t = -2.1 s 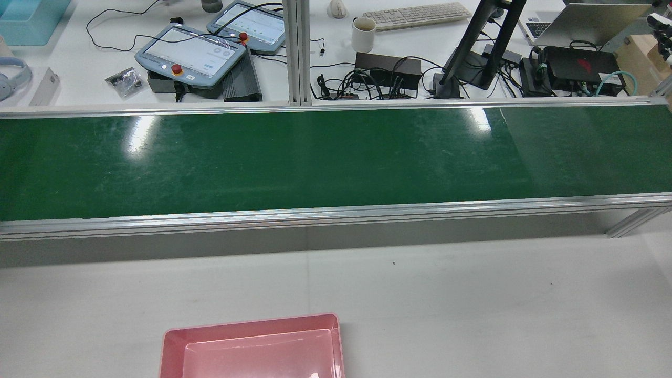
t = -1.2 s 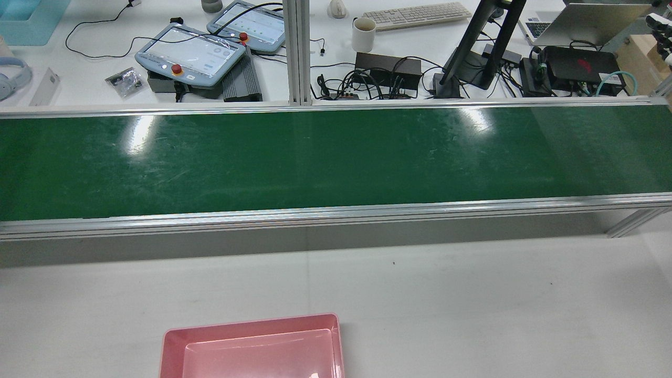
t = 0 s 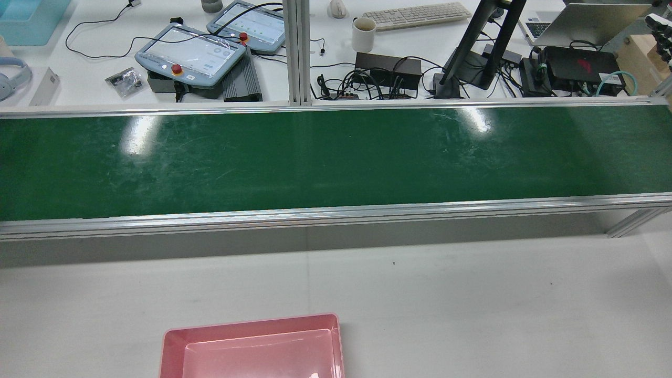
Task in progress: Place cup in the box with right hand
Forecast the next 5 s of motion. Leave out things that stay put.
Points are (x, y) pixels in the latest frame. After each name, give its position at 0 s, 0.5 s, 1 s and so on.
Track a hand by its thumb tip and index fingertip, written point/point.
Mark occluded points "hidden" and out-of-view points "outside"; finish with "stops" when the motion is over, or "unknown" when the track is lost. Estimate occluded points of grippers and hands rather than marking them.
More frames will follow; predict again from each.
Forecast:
light blue plastic cup: hidden (3, 157) (10, 149) (21, 145) (40, 144) (59, 143) (80, 142) (101, 141) (122, 140) (143, 140) (165, 139)
five-fingered robot hand: (667, 59)/(648, 18) (666, 59)/(645, 17) (664, 60)/(643, 14) (665, 56)/(643, 11) (661, 58)/(639, 14) (657, 61)/(635, 18) (658, 63)/(635, 18) (657, 63)/(633, 19) (648, 61)/(629, 16) (640, 63)/(626, 13) (635, 70)/(620, 14)

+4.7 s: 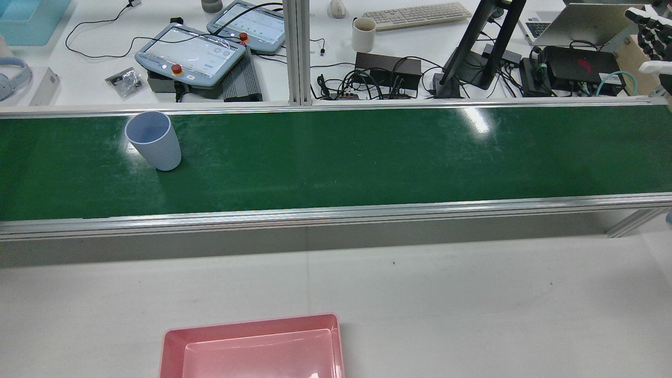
light blue plastic cup: (154, 140) (175, 139) (196, 138) (217, 137) (238, 136) (258, 136) (279, 135) (299, 135) (319, 134) (339, 134) (359, 133)
five-fingered robot hand: (640, 67)/(626, 12) (629, 73)/(613, 17) (595, 86)/(586, 32) (557, 101)/(553, 47) (518, 116)/(516, 61) (502, 122)/(505, 71) (487, 131)/(491, 80) (481, 136)/(482, 84) stops

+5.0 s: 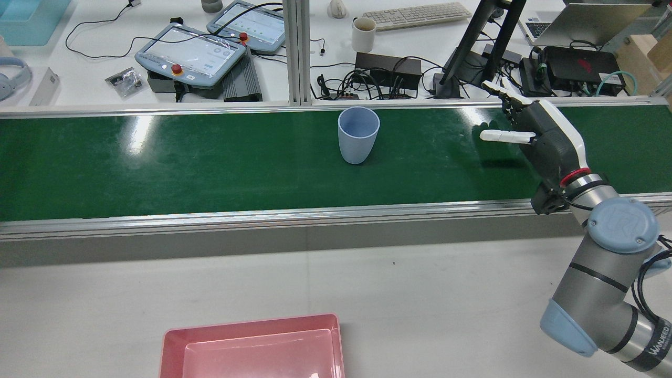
light blue plastic cup: (358, 133) (379, 133) (397, 133) (416, 132) (436, 132) (455, 131) (471, 130) (473, 128) (472, 125) (461, 114) (388, 188)
five-fingered robot hand: (482, 135)/(482, 84) (478, 136)/(480, 84) (468, 137)/(470, 85) (460, 139)/(462, 86) (457, 142)/(459, 89) (457, 144)/(458, 90) (453, 138)/(455, 95) (451, 134)/(449, 98) (449, 131)/(441, 101) (437, 118)/(427, 70) (364, 204)/(346, 146)

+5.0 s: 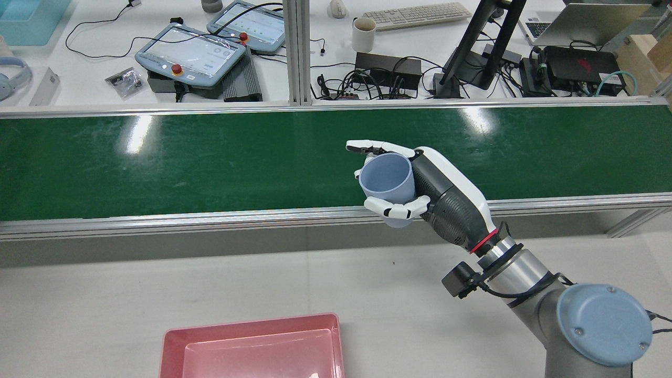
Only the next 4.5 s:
light blue plastic cup: (388, 187) (362, 230) (335, 274) (309, 318) (305, 318) (274, 369) hidden hidden hidden hidden
five-fingered robot hand: (365, 203)/(346, 145) (338, 254)/(318, 186) (310, 305)/(289, 227) (283, 356)/(260, 267) (277, 357)/(259, 271) (284, 369)/(260, 272) (359, 255)/(342, 165) (435, 141)/(424, 58) (582, 67)/(582, 4) (644, 65)/(652, 3)

